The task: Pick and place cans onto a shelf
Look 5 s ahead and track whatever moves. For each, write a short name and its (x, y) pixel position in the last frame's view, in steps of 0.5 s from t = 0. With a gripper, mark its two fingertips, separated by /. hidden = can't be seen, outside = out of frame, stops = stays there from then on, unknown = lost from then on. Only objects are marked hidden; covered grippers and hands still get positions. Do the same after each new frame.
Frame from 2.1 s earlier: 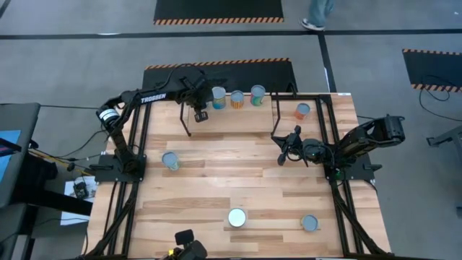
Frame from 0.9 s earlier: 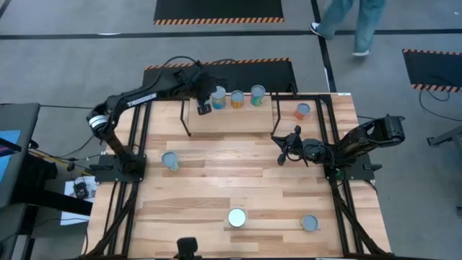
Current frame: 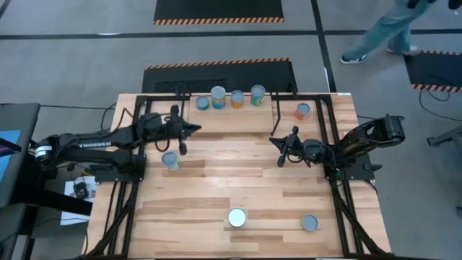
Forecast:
robot's left gripper: (201, 126)/(201, 126) (200, 135)/(200, 135) (200, 134)/(200, 134) (200, 135)/(200, 135) (197, 138)/(197, 138) stops
robot's right gripper: (269, 139)/(269, 139) (249, 148)/(249, 148) (240, 164)/(240, 164) (236, 164)/(236, 164) (225, 158)/(225, 158) (232, 187)/(232, 187) (240, 205)/(240, 204) (244, 227)/(243, 221) (237, 233)/(234, 220) (240, 228)/(238, 221) (239, 223)/(238, 219)

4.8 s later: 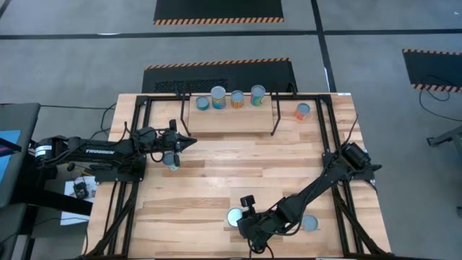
tall blue and yellow can: (235, 217) hidden hidden hidden (219, 111) (218, 113) (217, 113) (217, 113) (217, 112) hidden (217, 112)
robot's right gripper: (239, 226)/(238, 221) (236, 214)/(235, 214) (218, 172)/(218, 172) (220, 122)/(220, 122) (216, 114)/(216, 114) (215, 113)/(215, 113) (214, 117)/(214, 116) (215, 117)/(215, 116) (214, 116)/(215, 111) (213, 110)/(213, 107) (224, 124)/(224, 123)

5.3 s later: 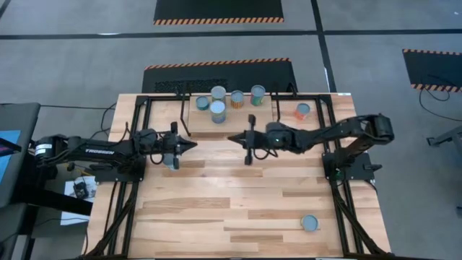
light green can: (170, 161) hidden hidden hidden hidden hidden (222, 168) (232, 161) hidden hidden hidden
robot's left gripper: (198, 144)/(198, 144) (200, 157)/(200, 157) (180, 159)/(180, 162) (172, 158)/(174, 164) (173, 161)/(174, 166) (192, 174)/(192, 174) (227, 171)/(227, 171) (237, 161)/(237, 162) (235, 150)/(235, 155) (207, 157)/(207, 159) (191, 170)/(191, 170)
robot's right gripper: (228, 139)/(228, 139) (234, 150)/(234, 149) (234, 151)/(234, 150) (234, 152)/(234, 151) (234, 152)/(234, 151) (239, 153)/(239, 152) (260, 159)/(260, 158) (266, 161)/(266, 160) (266, 161)/(266, 160) (264, 161)/(264, 160) (244, 162)/(244, 161)

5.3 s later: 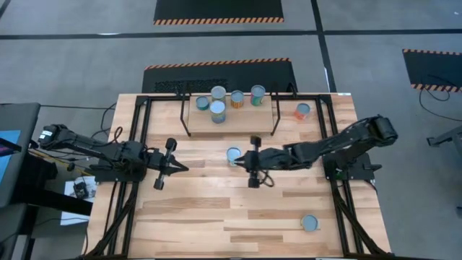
light green can: (234, 157) (235, 155) (236, 153) (240, 144) (251, 120) hidden hidden hidden hidden (259, 110) (259, 110)
robot's right gripper: (235, 164)/(235, 160) (233, 164)/(234, 155) (234, 161)/(234, 158) (235, 151)/(235, 150) (252, 116)/(252, 116) (252, 113)/(253, 113) (254, 113)/(255, 112) (253, 110)/(257, 107) (253, 112)/(256, 107) (258, 143)/(258, 143) (285, 135)/(285, 135)

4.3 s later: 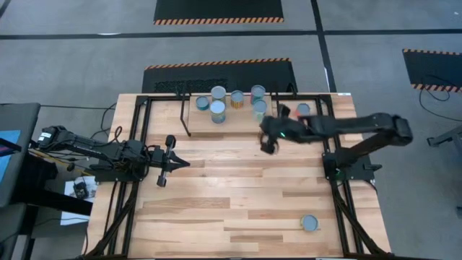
robot's right gripper: (259, 126)/(260, 125) (271, 146)/(271, 146) (300, 123)/(300, 123) (302, 113)/(307, 113) (302, 109)/(308, 112) (302, 109)/(307, 110) (300, 109)/(308, 109) (297, 111)/(304, 110) (295, 107)/(302, 106) stops

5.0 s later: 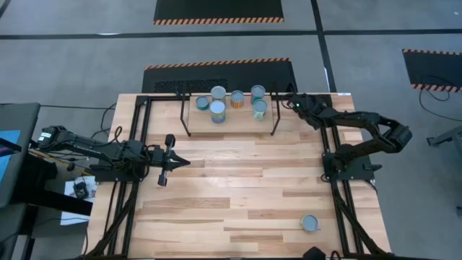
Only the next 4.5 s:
robot's right gripper: (298, 105)/(303, 109) (301, 102)/(304, 104) (302, 104)/(303, 105) (303, 102)/(303, 102) (307, 84)/(307, 84) (287, 90)/(287, 90) (306, 99)/(306, 99) (309, 102)/(311, 104) stops

